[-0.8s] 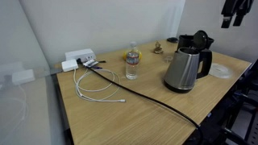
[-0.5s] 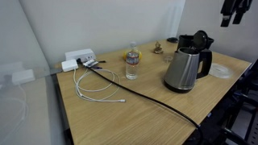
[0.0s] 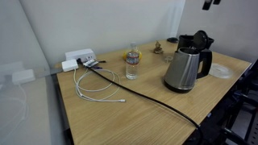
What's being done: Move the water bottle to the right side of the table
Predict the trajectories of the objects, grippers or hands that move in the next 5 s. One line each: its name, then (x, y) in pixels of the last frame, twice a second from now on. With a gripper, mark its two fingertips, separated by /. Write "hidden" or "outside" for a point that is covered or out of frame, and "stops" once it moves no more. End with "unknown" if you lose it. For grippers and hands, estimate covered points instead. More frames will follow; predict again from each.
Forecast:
clear plastic water bottle: (132, 62) (132, 62) (132, 62) (132, 62) (132, 62) (132, 62) (132, 62) (132, 62) (132, 62) (134, 58) (140, 48)
gripper: (214, 3)/(205, 9) (176, 3)/(171, 8) (173, 3)/(169, 9) (168, 2)/(163, 8) (149, 14)/(146, 21) (135, 25)/(134, 32) (131, 37)/(130, 44) (130, 43)/(130, 50) (131, 46)/(131, 53) (134, 48)/(135, 53) (134, 49)/(134, 52)

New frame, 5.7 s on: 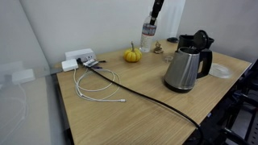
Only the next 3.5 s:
clear plastic water bottle: (148, 33) (171, 29) (191, 41) (200, 48) (207, 55) (210, 57) (210, 59) (210, 59)
gripper: (153, 22)/(152, 24) (178, 18)/(175, 20) (199, 27)/(194, 30) (212, 41)/(206, 43) (215, 47)/(208, 48) (218, 48)/(212, 48) (217, 51)/(210, 51) (222, 43)/(207, 45)

